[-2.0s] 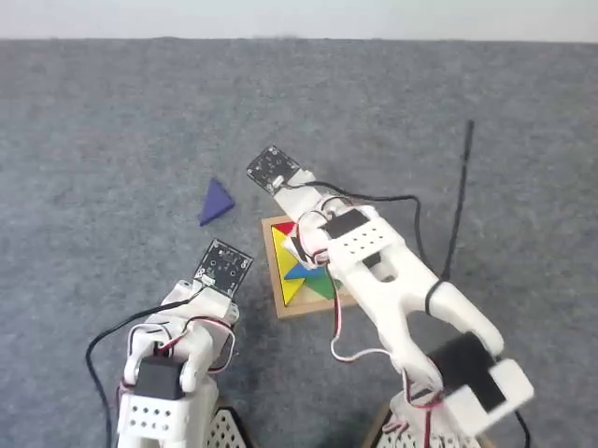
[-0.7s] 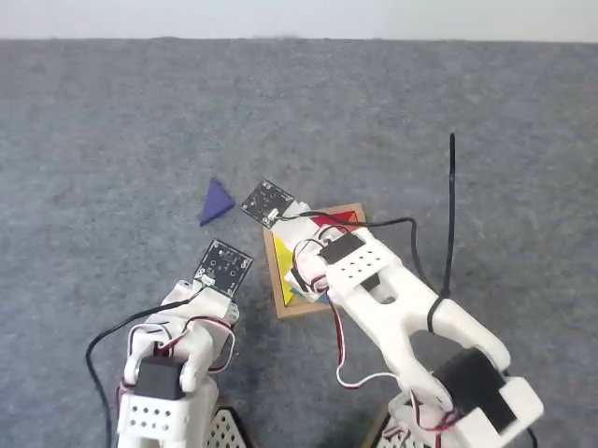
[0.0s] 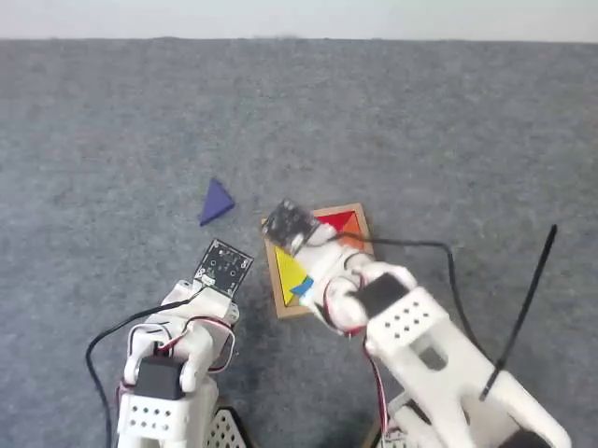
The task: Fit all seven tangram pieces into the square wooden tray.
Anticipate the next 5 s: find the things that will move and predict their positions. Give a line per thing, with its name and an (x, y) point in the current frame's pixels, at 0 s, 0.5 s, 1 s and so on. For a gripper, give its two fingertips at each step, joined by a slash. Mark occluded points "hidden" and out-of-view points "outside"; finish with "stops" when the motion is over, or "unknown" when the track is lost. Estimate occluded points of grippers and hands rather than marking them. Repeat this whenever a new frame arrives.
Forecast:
right gripper: (306, 295)/(321, 281) (306, 296)/(319, 282) (306, 297)/(319, 282) (308, 297)/(321, 282) (308, 298)/(322, 283) (310, 297)/(324, 281) (315, 294)/(329, 279) (320, 291)/(334, 276) (330, 285)/(345, 271) (366, 270)/(383, 260) (413, 274)/(431, 268)

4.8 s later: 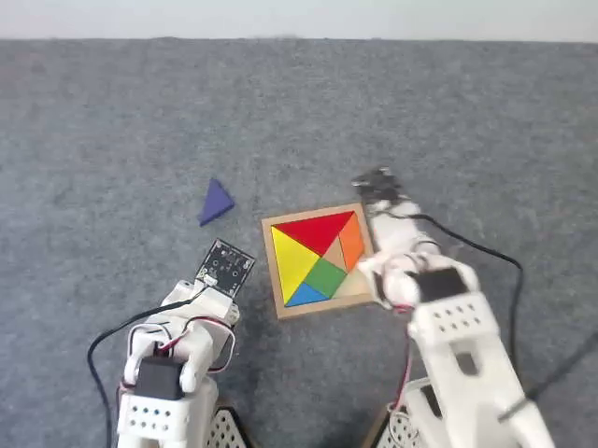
left gripper: (203, 299)/(214, 303) (201, 298)/(213, 303) (189, 288)/(201, 295) (162, 264)/(177, 271) (176, 238)/(196, 244) (189, 211)/(215, 218) (196, 194)/(226, 200) (193, 191)/(226, 196) (190, 187)/(225, 192) (197, 196)/(231, 204) (195, 200)/(223, 206)
right gripper: (388, 261)/(406, 253) (439, 288)/(455, 284) (439, 295)/(453, 292) stops

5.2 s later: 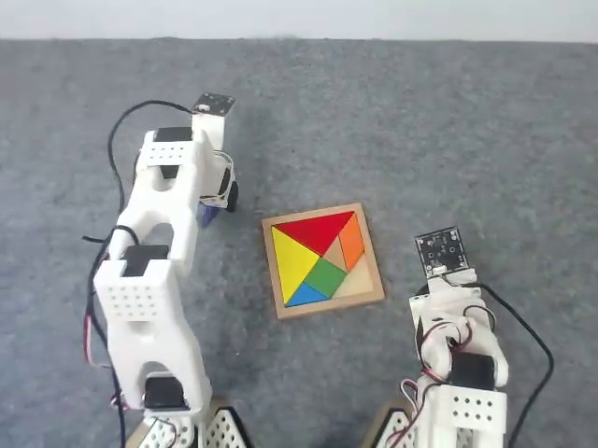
purple triangle: (207, 204) (200, 206) hidden (335, 267) (335, 267) (335, 268) (334, 267) (336, 266) (338, 267) (352, 278) (356, 281)
left gripper: (194, 202)/(220, 207) (189, 202)/(210, 207) (299, 242)/(317, 255) (321, 256)/(339, 269) (325, 259)/(343, 272) (325, 259)/(343, 272) (324, 259)/(342, 272) (323, 250)/(344, 265) (321, 247)/(340, 259) (331, 252)/(345, 263) (327, 248)/(340, 258)
right gripper: (439, 298)/(453, 295) (440, 298)/(454, 295) (470, 300)/(484, 300) (475, 303)/(489, 303) stops

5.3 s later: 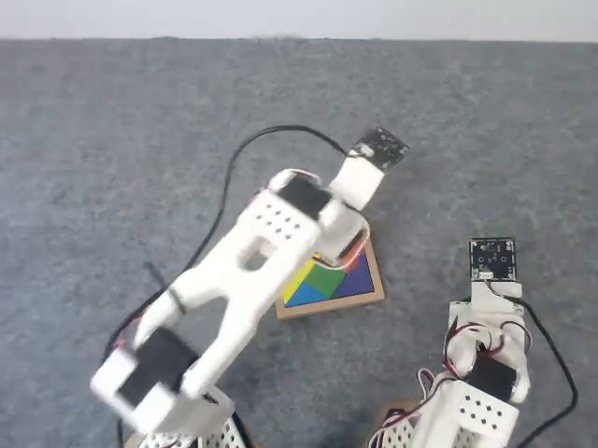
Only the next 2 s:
left gripper: (322, 244)/(335, 253) (266, 256)/(278, 262) (210, 268)/(222, 271) (166, 279)/(178, 280) (170, 285)/(180, 287)

